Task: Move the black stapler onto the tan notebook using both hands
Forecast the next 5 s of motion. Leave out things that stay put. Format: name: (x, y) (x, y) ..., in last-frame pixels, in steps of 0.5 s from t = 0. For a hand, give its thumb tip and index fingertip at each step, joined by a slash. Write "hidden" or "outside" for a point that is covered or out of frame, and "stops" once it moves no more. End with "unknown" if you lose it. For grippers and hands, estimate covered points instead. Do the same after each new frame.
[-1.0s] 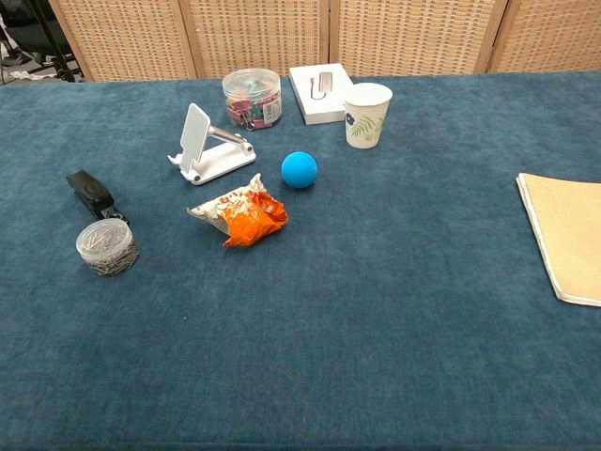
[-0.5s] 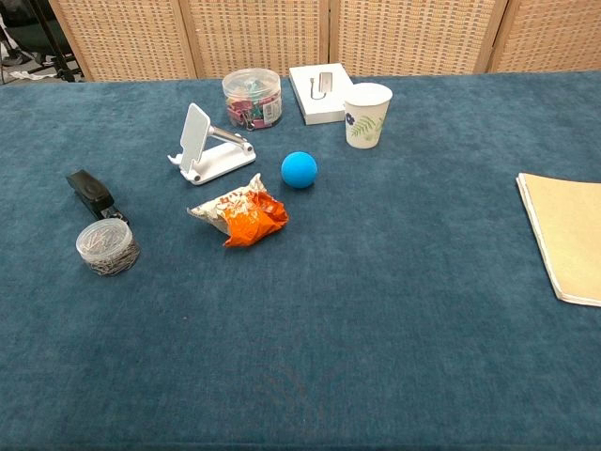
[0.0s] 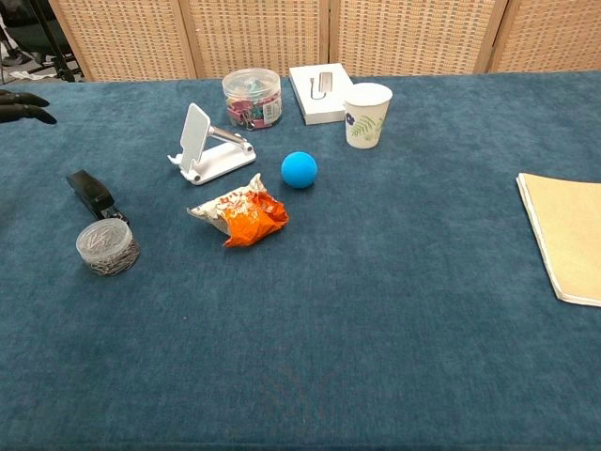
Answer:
black stapler: (98, 199) (97, 199) (95, 192) (129, 157) (268, 215) (331, 255) (331, 264) stops
left robot hand: (0, 186)/(55, 121) (62, 206)/(113, 152) (83, 190)/(95, 174) (107, 153)/(129, 131) (241, 204)/(277, 183) (311, 242)/(348, 216) (307, 226)/(384, 146) (93, 157)/(78, 64) outside outside outside
right robot hand: outside outside outside outside outside outside outside outside (599, 267)/(471, 179) (473, 271)/(341, 250) (402, 254)/(283, 271)

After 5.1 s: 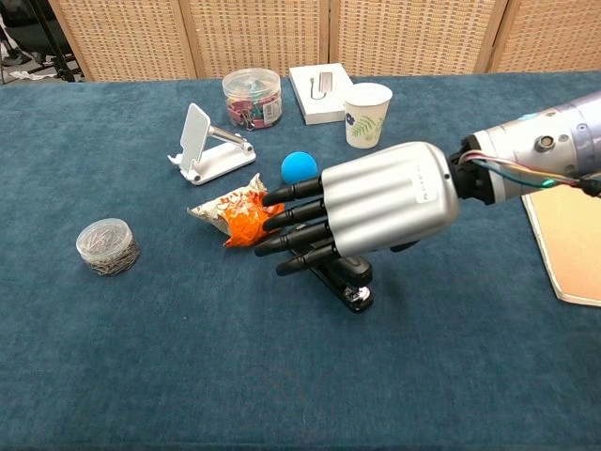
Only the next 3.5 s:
black stapler: (332, 266) (342, 268) (403, 185) (492, 151) (580, 186) (597, 207) (596, 221) (596, 221)
right robot hand: (392, 249)/(277, 272) (368, 257)/(302, 275) (416, 184)/(376, 190) (503, 153)/(472, 151) (585, 184)/(566, 181) (599, 202)/(577, 189) (599, 207)/(548, 151) outside

